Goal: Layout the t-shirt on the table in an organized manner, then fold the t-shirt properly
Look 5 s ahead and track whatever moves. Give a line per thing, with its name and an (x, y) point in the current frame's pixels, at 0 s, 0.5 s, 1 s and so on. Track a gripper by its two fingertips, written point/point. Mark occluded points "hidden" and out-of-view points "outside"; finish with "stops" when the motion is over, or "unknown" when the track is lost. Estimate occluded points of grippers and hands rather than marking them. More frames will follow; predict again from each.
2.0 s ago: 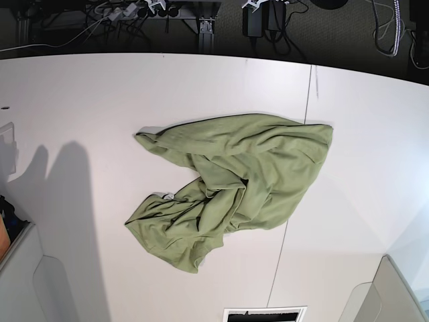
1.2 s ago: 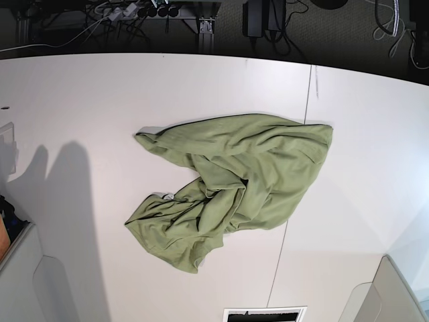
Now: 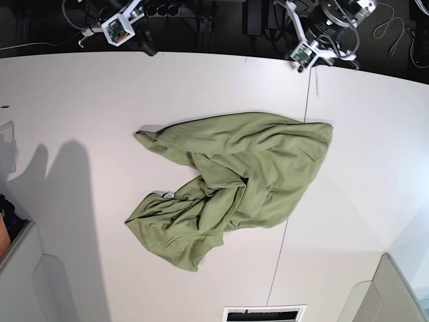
olive green t-shirt: (235, 182) (235, 182) (235, 182) (229, 180) (214, 172) (202, 164) (210, 156) (215, 152) (211, 157) (204, 164) (226, 162)
robot's left gripper: (289, 68)/(276, 57) (318, 169)/(301, 156) (310, 162)/(295, 150) (288, 143)/(280, 133) (270, 112)/(269, 110) (271, 73)/(270, 71) (319, 130)/(316, 127) (319, 168)/(307, 154) (303, 162)/(291, 150) (321, 178)/(308, 170) (340, 178)/(327, 170)
robot's right gripper: (156, 54)/(155, 54) (152, 147)/(151, 147) (173, 200)/(173, 200) (200, 224)/(200, 224) (184, 207)/(184, 207) (146, 213)/(145, 213) (123, 224)/(122, 224) (156, 213)/(134, 211) (153, 206)/(151, 206) (127, 200)/(108, 198) (111, 177)/(86, 173)

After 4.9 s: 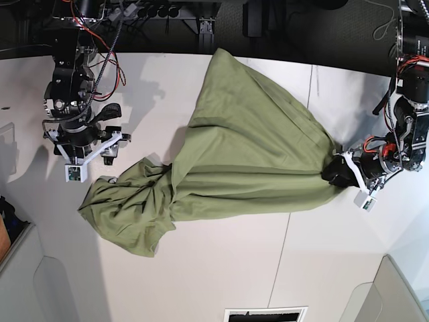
olive green t-shirt: (223, 162) (236, 160) (236, 159) (236, 160) (238, 153) (238, 147) (239, 140) (243, 135) (243, 135) (245, 134) (247, 131)
robot's left gripper: (335, 178)/(322, 170) (336, 176)/(323, 169) (336, 175)/(323, 168) (336, 175)/(323, 169) (337, 173)/(324, 166) (337, 173)/(324, 165) (343, 174)/(330, 165) (260, 191)/(249, 172) (185, 165)/(176, 138) (165, 155)/(164, 152) (163, 119)/(163, 117)
robot's right gripper: (109, 170)/(85, 167) (140, 198)/(116, 196) (158, 210)/(135, 207) (151, 216)/(146, 215) (135, 234)/(133, 233) (114, 184)/(112, 184) (108, 166)/(80, 164) (91, 154)/(79, 152) (96, 159)/(96, 159) (109, 156)/(108, 156) (107, 186)/(107, 186)

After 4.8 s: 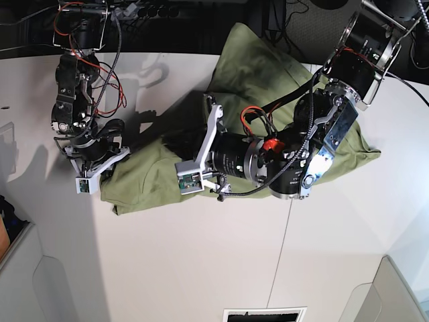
olive green t-shirt: (248, 131) (245, 130) (242, 132) (239, 134) (238, 134) (232, 133) (225, 132) (224, 133) (223, 133) (208, 129) (188, 123)
robot's left gripper: (163, 135)/(163, 133) (163, 90)/(163, 88) (169, 96)/(165, 72) (186, 107)/(181, 85) (213, 153)/(204, 131) (264, 167)/(251, 154) (264, 177)/(251, 166) (253, 165)/(241, 154) (254, 172)/(242, 160) (263, 171)/(251, 158) (261, 172)/(249, 160)
robot's right gripper: (112, 176)/(112, 176) (102, 215)/(98, 214) (107, 235)/(88, 233) (126, 199)/(106, 197) (134, 183)/(115, 181) (104, 187)/(103, 186) (78, 124)/(64, 120) (105, 156)/(90, 154) (149, 148)/(133, 148) (113, 158)/(111, 158) (72, 130)/(49, 126)

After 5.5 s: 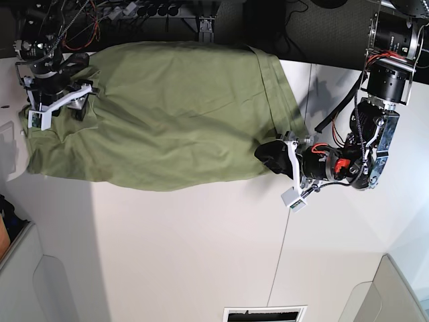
olive green t-shirt: (172, 117) (172, 117) (179, 120) (185, 122) (186, 123) (186, 124) (186, 124) (186, 124) (186, 124) (188, 119) (188, 114)
robot's left gripper: (266, 165)/(255, 153) (269, 169)/(257, 156) (281, 171)/(269, 161) (300, 194)/(286, 185) (301, 193)/(288, 185) (299, 190)/(286, 182) (291, 202)/(279, 193) (292, 181)/(280, 172) (291, 177)/(278, 167) (278, 179)/(265, 169) (276, 178)/(263, 169)
robot's right gripper: (78, 125)/(57, 120) (71, 141)/(66, 140) (42, 146)/(41, 146) (7, 88)/(6, 87) (1, 135)/outside (36, 163)/(22, 155) (44, 195)/(30, 186) (59, 188)/(44, 180) (66, 201)/(65, 201) (90, 134)/(89, 134) (101, 133)/(80, 140)

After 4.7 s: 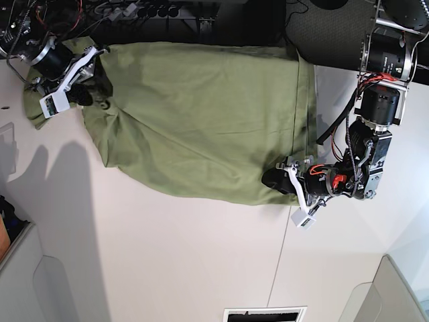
olive green t-shirt: (188, 115) (188, 113) (190, 113) (186, 116) (180, 122) stops
robot's left gripper: (275, 179)/(262, 169) (283, 177)/(270, 168) (283, 177)/(271, 168) (284, 176)/(272, 167) (285, 176)/(272, 167) (285, 176)/(272, 167) (284, 173)/(272, 164) (284, 170)/(272, 162) (283, 167)/(271, 158) (284, 162)/(272, 155) (293, 162)/(281, 154)
robot's right gripper: (106, 102)/(90, 108) (82, 163)/(60, 165) (103, 137)/(95, 137) (80, 171)/(79, 171) (71, 215)/(47, 214) (54, 195)/(42, 191) (63, 184)/(63, 183) (53, 212)/(52, 211) (70, 178)/(70, 178) (55, 211)/(55, 211) (61, 198)/(61, 198)

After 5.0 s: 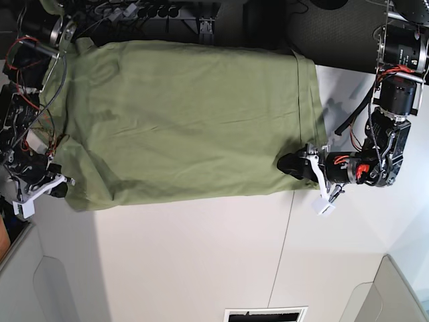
olive green t-shirt: (178, 121) (179, 122) (179, 123) (180, 124) (182, 127) (186, 130) (193, 135) (198, 140) (205, 140) (193, 139) (181, 138)
robot's left gripper: (293, 162)/(281, 154) (295, 162)/(283, 154) (295, 161)/(283, 153) (296, 160)/(284, 152) (296, 160)/(285, 152) (308, 180)/(294, 171) (320, 197)/(306, 192) (325, 186)/(313, 181) (341, 163)/(329, 159) (361, 162)/(349, 158) (349, 166)/(340, 162)
robot's right gripper: (61, 198)/(61, 198) (70, 179)/(69, 179) (50, 227)/(50, 227) (58, 195)/(58, 195) (74, 199)/(74, 199) (70, 210)/(70, 210) (87, 158)/(87, 158) (88, 157)/(87, 157) (86, 156)/(86, 156) (80, 156)/(80, 156) (61, 157)/(61, 157)

